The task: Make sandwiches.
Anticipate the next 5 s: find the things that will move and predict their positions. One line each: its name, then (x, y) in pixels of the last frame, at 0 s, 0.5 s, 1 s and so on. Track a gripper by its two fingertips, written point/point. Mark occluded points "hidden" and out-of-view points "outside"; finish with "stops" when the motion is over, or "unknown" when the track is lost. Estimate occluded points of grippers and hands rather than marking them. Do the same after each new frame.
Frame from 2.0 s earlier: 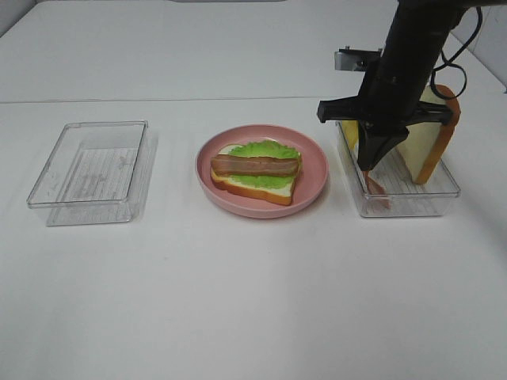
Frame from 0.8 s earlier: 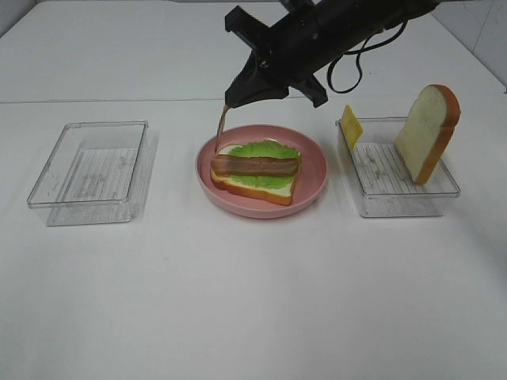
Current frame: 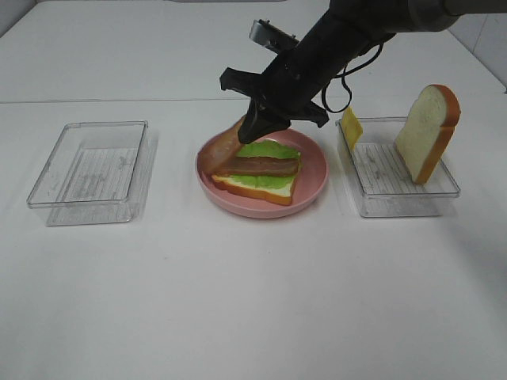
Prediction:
bacon strip: (223, 145) (235, 153) (253, 163) stops
yellow cheese slice: (351, 127) (351, 127) (351, 127) (351, 127) (351, 127) (351, 127) (351, 128) (351, 129) (317, 111) (275, 88) (243, 88)
black robot gripper: (240, 139)/(244, 143) (253, 145)/(257, 149) (252, 137)/(295, 140) (270, 90)/(328, 92) (325, 89)/(382, 96) (319, 120)/(371, 127) (325, 130)/(363, 134) (342, 132)/(353, 131) (315, 108)/(320, 108) (276, 78)/(280, 81) (243, 76)/(246, 82)

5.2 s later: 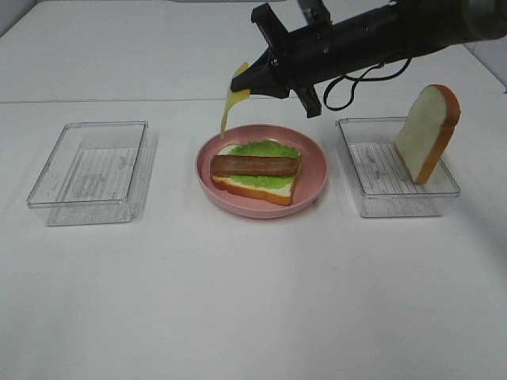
yellow cheese slice: (234, 96) (227, 137) (236, 150) (245, 159) (253, 166) stops
black robot gripper: (231, 85)/(234, 91) (225, 127)/(229, 132) (238, 144)/(242, 148) (244, 136)/(269, 148) (255, 124)/(300, 140) (310, 79)/(371, 86) (401, 61)/(467, 68) (408, 101)/(470, 107) (414, 122)/(459, 121) (425, 128)/(450, 118) (424, 127)/(449, 118)

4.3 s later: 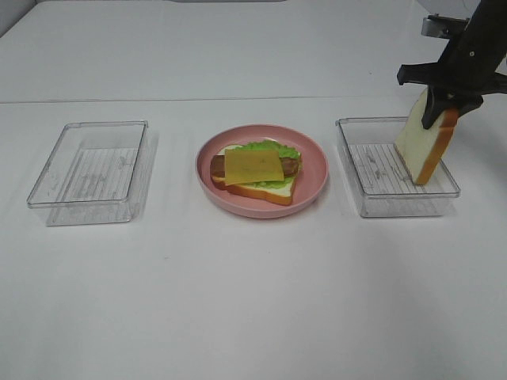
white bread slice: (427, 134) (426, 134) (424, 128) (415, 81) (344, 87) (258, 105) (242, 123) (245, 140) (250, 147) (256, 153) (260, 156)
black robot gripper: (425, 128)/(450, 119) (424, 127)/(449, 118) (422, 120)/(448, 112) (418, 73)/(446, 74) (347, 78)/(375, 82) (261, 96)/(288, 102) (244, 114)/(271, 120) (248, 131)/(274, 136) (251, 136)/(282, 145) (258, 132)/(299, 149) (299, 107)/(351, 120)

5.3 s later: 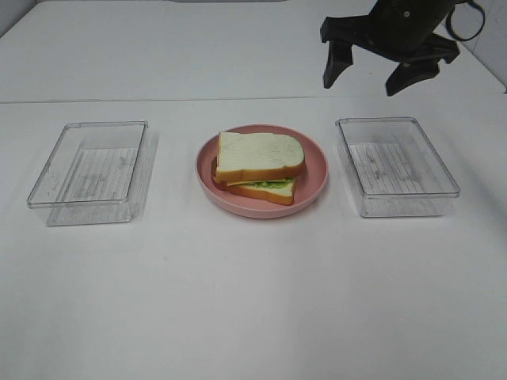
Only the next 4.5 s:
black robot gripper: (326, 88)/(389, 95) (410, 100)/(482, 102) (429, 116)/(505, 113) outside outside outside outside outside outside outside

